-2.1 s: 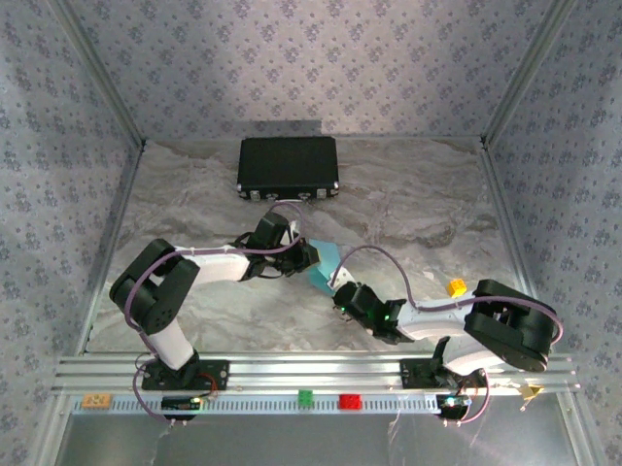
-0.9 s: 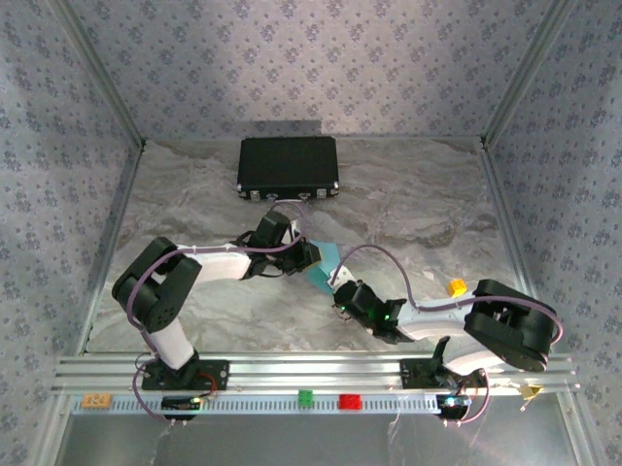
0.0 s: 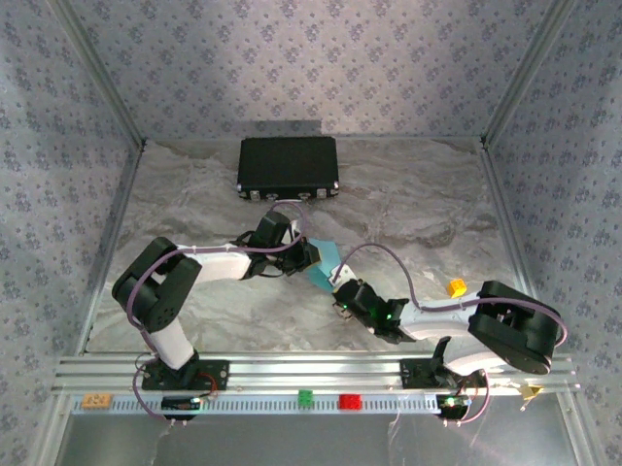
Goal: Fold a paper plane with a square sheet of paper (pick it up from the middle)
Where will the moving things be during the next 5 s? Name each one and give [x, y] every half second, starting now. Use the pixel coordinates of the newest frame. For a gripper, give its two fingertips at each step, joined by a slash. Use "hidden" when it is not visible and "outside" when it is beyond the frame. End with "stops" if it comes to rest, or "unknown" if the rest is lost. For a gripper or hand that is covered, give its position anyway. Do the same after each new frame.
robot's left gripper: [319, 260]/[321, 259] [314, 262]/[323, 256] [306, 254]/[316, 248] [306, 258]/[317, 251] [306, 263]/[320, 254] [309, 263]/[322, 254] stops

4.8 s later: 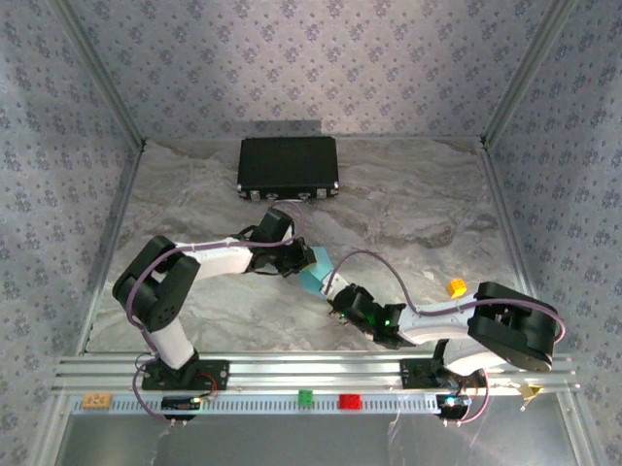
robot's left gripper: [314, 264]/[315, 262] [309, 266]/[317, 260] [298, 259]/[313, 250] [297, 259]/[310, 251] [304, 259]/[308, 257] [312, 264]/[315, 263] [313, 265]/[317, 263] [307, 269]/[311, 266] [306, 272]/[308, 271] [305, 272]/[308, 270] [296, 262]/[312, 253]
robot's right gripper: [333, 292]/[337, 288] [334, 290]/[335, 290] [333, 292]/[335, 290] [332, 287]/[332, 287] [325, 285]/[325, 285] stops

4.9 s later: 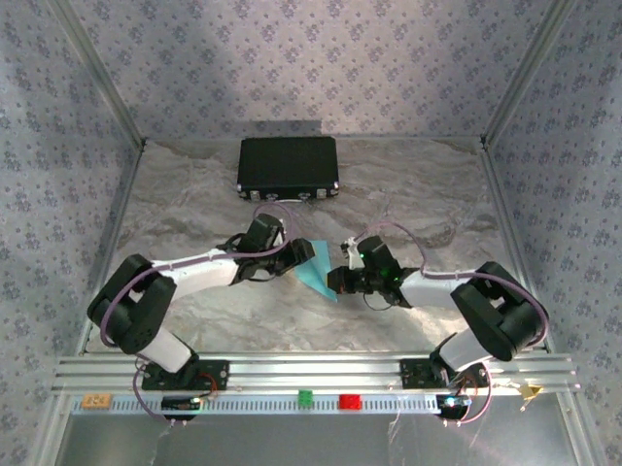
robot's right gripper: [326, 280]/[326, 280] [327, 291]/[327, 290] [328, 290]/[330, 289] [326, 293]/[334, 285] [326, 297]/[333, 287] [326, 293]/[331, 286] [327, 289]/[329, 288] [331, 286]/[331, 286] [326, 284]/[327, 284] [321, 281]/[321, 281] [321, 280]/[321, 280]

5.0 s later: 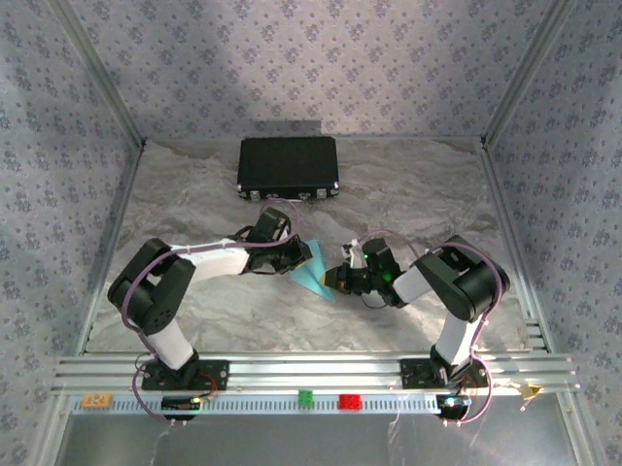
robot's right gripper: [321, 280]/[321, 280] [321, 279]/[321, 279] [321, 280]/[321, 280] [322, 279]/[322, 280] [322, 278]/[324, 280] [325, 282]/[328, 283] [324, 284]/[327, 285] [326, 285]/[328, 286] [327, 288]/[329, 289] [331, 292]/[332, 292] [334, 295]/[335, 296]

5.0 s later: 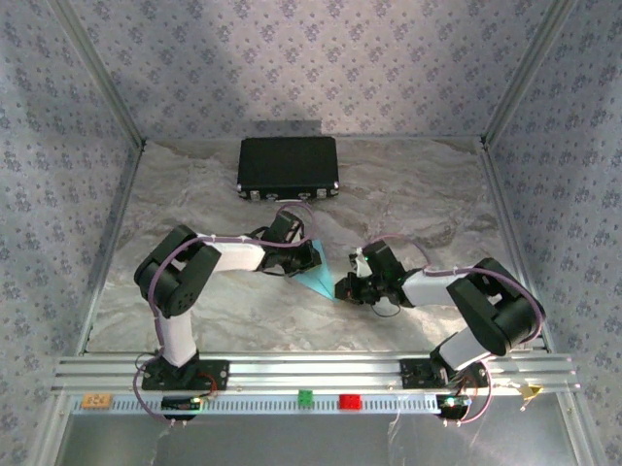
robot's right gripper: [334, 295]/[335, 296] [336, 297]/[337, 297] [337, 298]/[338, 298] [340, 301]/[341, 301] [343, 304]/[345, 305] [338, 289]/[338, 289] [318, 285]/[318, 285] [322, 289]/[322, 289] [326, 291]/[327, 291] [336, 298]/[336, 298] [345, 306]/[345, 306]

